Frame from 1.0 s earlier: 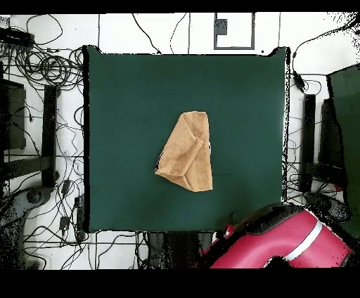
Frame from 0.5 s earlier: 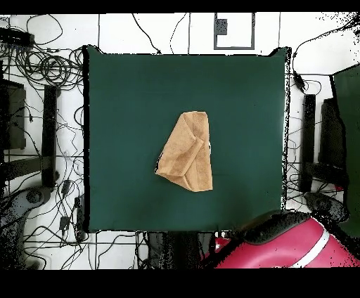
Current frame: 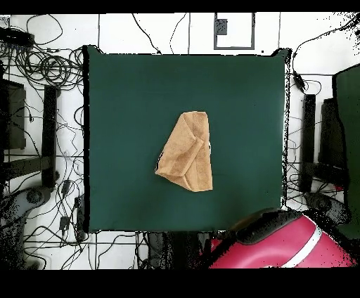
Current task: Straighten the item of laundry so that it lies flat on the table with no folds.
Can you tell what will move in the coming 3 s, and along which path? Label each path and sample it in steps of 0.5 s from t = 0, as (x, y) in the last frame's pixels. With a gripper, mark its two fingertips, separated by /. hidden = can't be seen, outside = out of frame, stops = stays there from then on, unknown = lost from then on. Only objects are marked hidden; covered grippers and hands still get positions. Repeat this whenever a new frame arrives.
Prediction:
gripper: (215, 229)/(225, 229) (206, 215)/(216, 216) (202, 210)/(212, 211) stops

